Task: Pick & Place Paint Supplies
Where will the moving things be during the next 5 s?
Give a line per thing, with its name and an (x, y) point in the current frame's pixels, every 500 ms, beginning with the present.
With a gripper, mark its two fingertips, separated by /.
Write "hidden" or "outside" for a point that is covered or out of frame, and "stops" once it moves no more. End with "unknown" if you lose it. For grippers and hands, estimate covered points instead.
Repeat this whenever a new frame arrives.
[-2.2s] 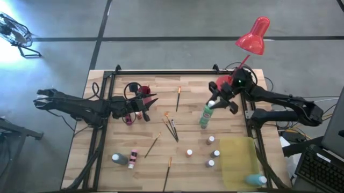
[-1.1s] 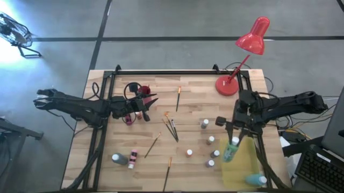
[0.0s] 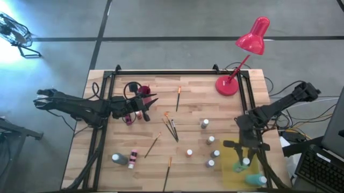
green paint bottle: (241, 166) (242, 169) (242, 171) (244, 175) (244, 177) (246, 179) stops
robot's right gripper: (249, 167)/(244, 166) (252, 171)/(247, 171) (250, 171)/(245, 171) (251, 178)/(246, 179) (251, 181)/(246, 182) (255, 183)/(251, 184) (259, 184)/(250, 185) (261, 182)/(254, 182) (254, 184)/(254, 184) stops

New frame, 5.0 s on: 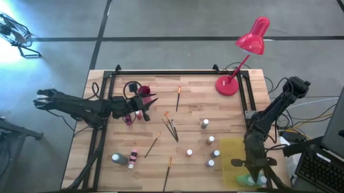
robot's left gripper: (157, 94)/(158, 98) (157, 94)/(158, 98) (157, 94)/(158, 98) (157, 94)/(158, 98) (157, 94)/(158, 98) (157, 94)/(158, 98) (155, 93)/(156, 96) (150, 86)/(152, 90) stops
robot's right gripper: (255, 183)/(255, 183) (256, 184)/(256, 184) (253, 183)/(253, 183) (222, 165)/(222, 165) (205, 131)/(205, 131) (203, 103)/(203, 103) (207, 93)/(207, 93) (197, 90)/(197, 90) (184, 83)/(187, 82) (177, 84)/(182, 82) (176, 86)/(182, 84)

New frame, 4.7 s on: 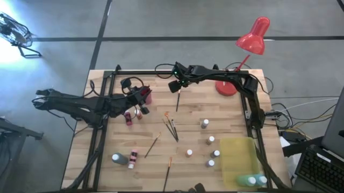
robot's right gripper: (176, 85)/(181, 83) (177, 85)/(182, 83) (176, 85)/(181, 84) (175, 88)/(180, 86) (175, 87)/(179, 86) (177, 87)/(180, 86) (176, 88)/(180, 87) (176, 86)/(180, 86) (180, 88)/(183, 85) (183, 92)/(185, 88) (186, 88)/(187, 86)

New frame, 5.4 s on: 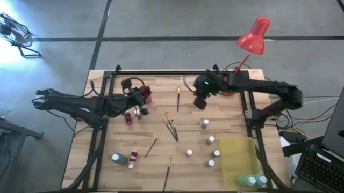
robot's left gripper: (150, 88)/(152, 91) (162, 83)/(164, 86) (175, 74)/(179, 78) (178, 73)/(182, 78) (179, 80)/(183, 83) (179, 83)/(183, 86) (176, 81)/(182, 85) (176, 85)/(182, 88) stops
robot's right gripper: (193, 94)/(194, 93) (204, 105)/(204, 103) (207, 104)/(207, 101) (208, 103)/(208, 102) (209, 104)/(209, 103) stops

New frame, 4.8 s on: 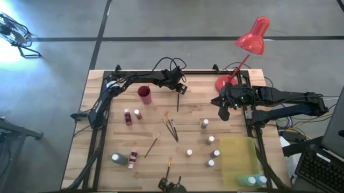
black paintbrush with orange bristles: (178, 99) (178, 99) (178, 99) (178, 97) (180, 96) (182, 97) (183, 97) (184, 96) (178, 93) (162, 89) (151, 85)
robot's left gripper: (176, 85)/(180, 88) (176, 85)/(179, 87) (176, 85)/(177, 86) (176, 84)/(176, 85) (187, 79)/(187, 79) (192, 84)/(192, 84) (193, 85)/(193, 85) (196, 83)/(196, 83) (189, 80)/(189, 80) (163, 76)/(163, 76) (149, 72)/(149, 72)

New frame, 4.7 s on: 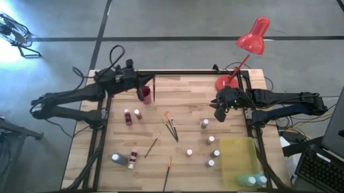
black paintbrush with orange bristles: (154, 87) (149, 83) (144, 81) (143, 82) (142, 86) (143, 88) (145, 90) (146, 91) stops
robot's left gripper: (155, 74)/(155, 74) (146, 71)/(146, 71) (142, 69)/(142, 69) (140, 71)/(140, 71) (139, 74)/(139, 74) (143, 78)/(143, 78) (144, 79)/(144, 79) (146, 82)/(146, 82) (146, 82)/(146, 83) (148, 78)/(150, 80) (151, 68)/(154, 71)

